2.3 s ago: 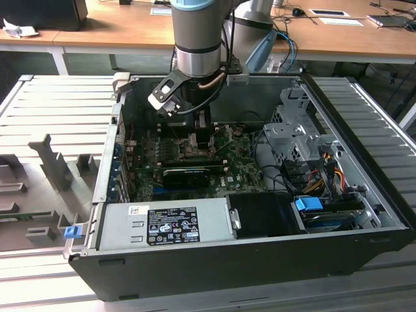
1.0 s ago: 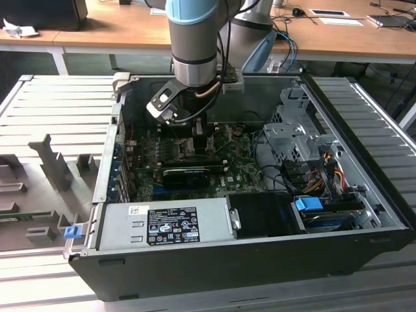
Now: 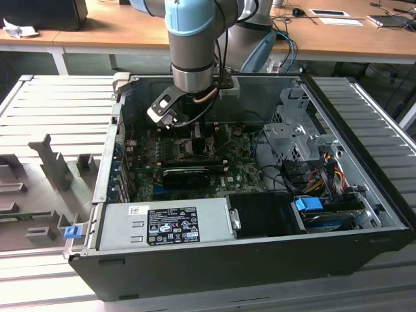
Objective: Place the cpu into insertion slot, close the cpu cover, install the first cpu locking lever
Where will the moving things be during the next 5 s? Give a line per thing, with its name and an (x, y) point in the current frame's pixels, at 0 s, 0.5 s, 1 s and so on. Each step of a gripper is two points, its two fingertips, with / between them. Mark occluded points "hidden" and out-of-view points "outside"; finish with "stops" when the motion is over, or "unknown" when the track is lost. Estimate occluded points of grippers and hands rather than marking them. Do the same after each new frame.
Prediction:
gripper: (202, 163)/(200, 149) (202, 163)/(200, 149) (202, 162)/(200, 146) (202, 159)/(200, 147) (201, 154)/(201, 151) (201, 152)/(201, 152) stops

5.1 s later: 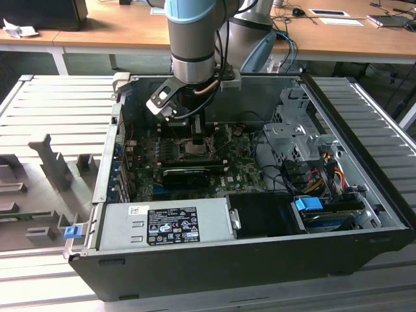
gripper: (201, 151)/(201, 151) (201, 151)/(201, 150) (201, 150)/(201, 150) (201, 147)/(201, 147) (201, 144)/(201, 143) (206, 143)/(206, 143) (206, 139)/(206, 139) (209, 139)/(209, 138) (210, 138)/(210, 138) (216, 135)/(216, 135) (231, 134)/(231, 134)

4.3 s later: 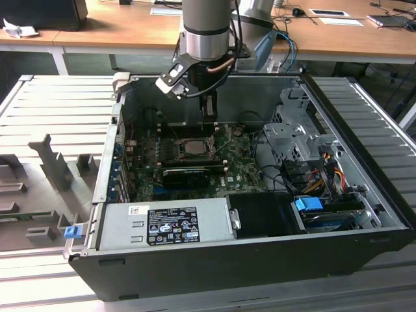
gripper: (211, 136)/(211, 135) (225, 134)/(225, 134) (237, 133)/(237, 133) (243, 134)/(243, 134) (243, 137)/(243, 137) (236, 139)/(236, 139) (234, 139)/(234, 139) (233, 139)/(233, 139) (231, 139)/(231, 139) stops

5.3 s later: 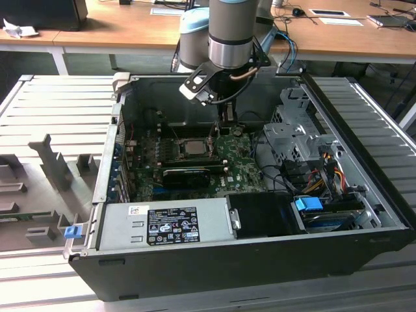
metal CPU cover frame: (214, 136) (213, 136) (213, 136) (212, 136) (209, 138) (204, 141) (200, 144) (196, 147) stops
gripper: (227, 139)/(227, 139) (227, 140)/(227, 139) (225, 140)/(225, 139) (224, 140)/(224, 140) (221, 140)/(221, 140) (217, 142)/(217, 141) (209, 144)/(209, 144) (205, 145)/(205, 145) (202, 146)/(202, 145) stops

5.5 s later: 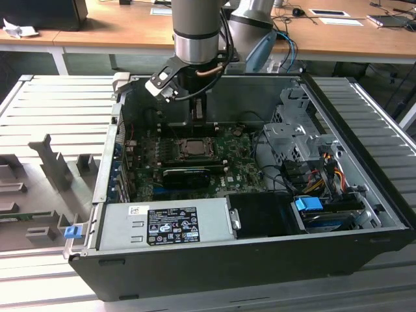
gripper: (201, 137)/(201, 137) (201, 127)/(201, 127) stops

